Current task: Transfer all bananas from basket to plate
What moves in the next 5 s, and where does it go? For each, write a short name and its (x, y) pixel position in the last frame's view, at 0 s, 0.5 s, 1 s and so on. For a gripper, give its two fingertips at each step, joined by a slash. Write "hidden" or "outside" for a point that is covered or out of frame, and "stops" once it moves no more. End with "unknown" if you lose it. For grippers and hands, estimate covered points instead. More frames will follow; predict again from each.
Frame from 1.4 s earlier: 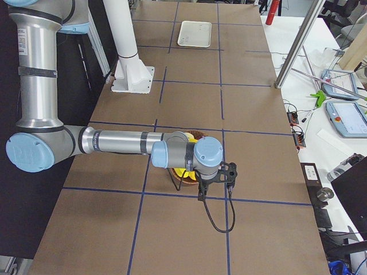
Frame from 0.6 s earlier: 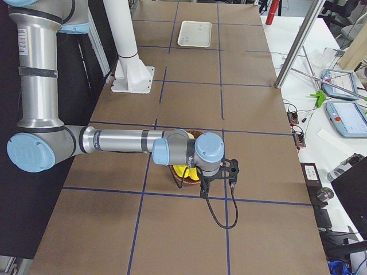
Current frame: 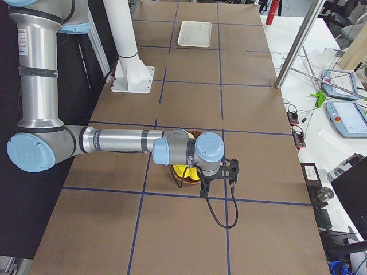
yellow banana: hidden hidden (197, 157) (197, 157) (197, 157) (197, 157) (197, 157) (197, 157) (197, 157) (206, 149) (218, 139)
robot's right gripper: (207, 171)/(205, 192) (208, 171)/(206, 191) (212, 164)/(211, 185) (212, 153)/(210, 172) (209, 137)/(204, 154) (203, 139)/(198, 155) (199, 142)/(194, 158) (196, 147)/(190, 162) (194, 149)/(190, 162) (196, 153)/(194, 159) (215, 147)/(213, 154)

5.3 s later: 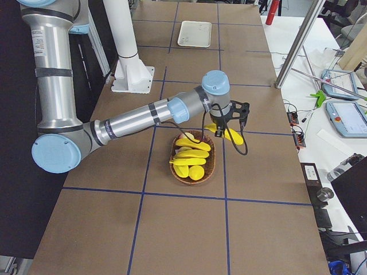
yellow banana: (225, 133) (229, 102) (221, 80) (211, 58) (206, 52) (201, 48) stops
robot's left gripper: outside outside (221, 9)/(223, 11) (219, 20)/(223, 17) (217, 30)/(224, 25) (212, 40)/(220, 34) (207, 46)/(215, 41) (204, 49)/(211, 44) (203, 50)/(210, 44) (204, 48)/(207, 46) (204, 49)/(207, 46)
robot's right gripper: (223, 130)/(222, 138) (226, 91)/(225, 96) (215, 64)/(214, 70) (205, 52)/(204, 58) (196, 48)/(196, 54) (195, 45)/(195, 50) (194, 44)/(194, 49) (194, 43)/(194, 49) (194, 43)/(194, 49) (193, 42)/(193, 48) (192, 37)/(192, 50)

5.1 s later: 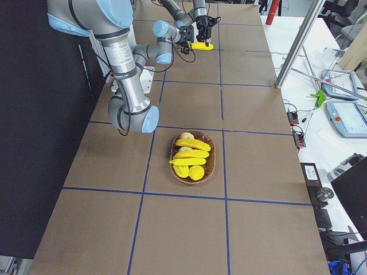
yellow banana: (201, 46) (199, 38) (198, 29) (196, 23) (196, 25) stops
robot's left gripper: (204, 49)/(208, 47) (211, 41)/(213, 40) (204, 29)/(205, 29) (199, 23)/(200, 24) (200, 23)/(201, 25) (202, 22)/(204, 25) (205, 22)/(207, 25) (206, 23)/(208, 26) stops
robot's right gripper: (192, 36)/(192, 50) (193, 39)/(193, 53) (203, 57)/(203, 70) (209, 73)/(210, 85) (210, 77)/(211, 90) (209, 93)/(212, 106) (197, 117)/(200, 132) (192, 123)/(192, 139) (188, 127)/(187, 143) (185, 132)/(184, 147) (185, 132)/(184, 145)

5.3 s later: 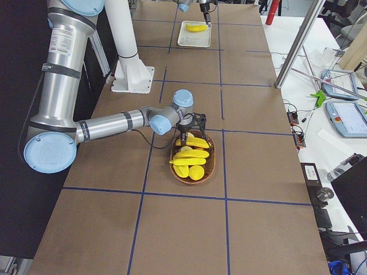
yellow banana: (193, 142) (194, 141) (195, 138) (199, 124) (206, 105) (199, 82) (192, 59) (191, 52) (191, 51) (191, 50) (194, 48)
robot's left gripper: (208, 24)/(210, 27) (208, 25)/(211, 27) (208, 25)/(211, 27) (208, 25)/(211, 27) (213, 28)/(215, 29) (217, 29)/(222, 27) (211, 41)/(217, 37) (203, 48)/(209, 44) (197, 52)/(202, 48) (194, 54)/(198, 50) (195, 54)/(197, 53)
robot's right gripper: (185, 133)/(184, 145) (185, 134)/(184, 144) (185, 137)/(185, 142) (188, 123)/(188, 129) (199, 91)/(198, 97) (193, 65)/(192, 71) (182, 53)/(181, 58) (181, 50)/(180, 55) (181, 48)/(180, 54) (181, 48)/(181, 54) (181, 45)/(181, 54)

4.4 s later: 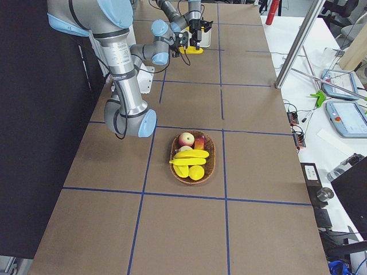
yellow banana: (191, 50) (194, 48) (196, 46) (198, 43) (197, 36) (195, 29) (195, 31) stops
robot's left gripper: (194, 53)/(199, 49) (195, 54)/(197, 53) (197, 53)/(199, 52) (203, 43)/(204, 43) (197, 31)/(197, 32) (199, 28)/(199, 30) (199, 27)/(200, 31) (201, 26)/(202, 31) (203, 28)/(204, 33) stops
robot's right gripper: (181, 48)/(181, 54) (181, 46)/(181, 54) (182, 41)/(180, 55) (183, 44)/(182, 59) (189, 55)/(186, 70) (191, 59)/(188, 73) (192, 61)/(190, 76) (194, 88)/(195, 103) (188, 121)/(191, 136) (188, 136)/(190, 147) (188, 144)/(189, 155)

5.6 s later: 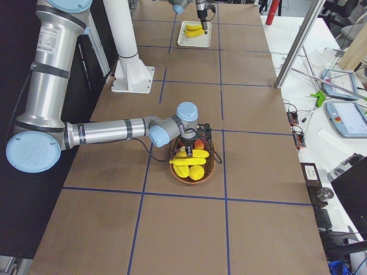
yellow banana: (192, 154) (192, 153) (192, 153) (193, 147) (196, 128) (200, 99) (202, 77) (198, 69) (195, 61) (193, 56) (193, 55)
robot's left gripper: (204, 30)/(206, 34) (204, 30)/(207, 34) (205, 30)/(207, 34) (205, 30)/(207, 34) (206, 30)/(208, 35) (209, 35)/(212, 39) (208, 43)/(214, 43) (200, 49)/(208, 46) (197, 52)/(204, 49) (195, 56)/(202, 53) (194, 58)/(199, 56)
robot's right gripper: (188, 146)/(189, 156) (188, 147)/(189, 157) (187, 148)/(188, 158) (188, 148)/(189, 154) (192, 128)/(193, 134) (202, 96)/(202, 101) (194, 70)/(193, 75) (186, 58)/(185, 63) (185, 55)/(185, 60) stops

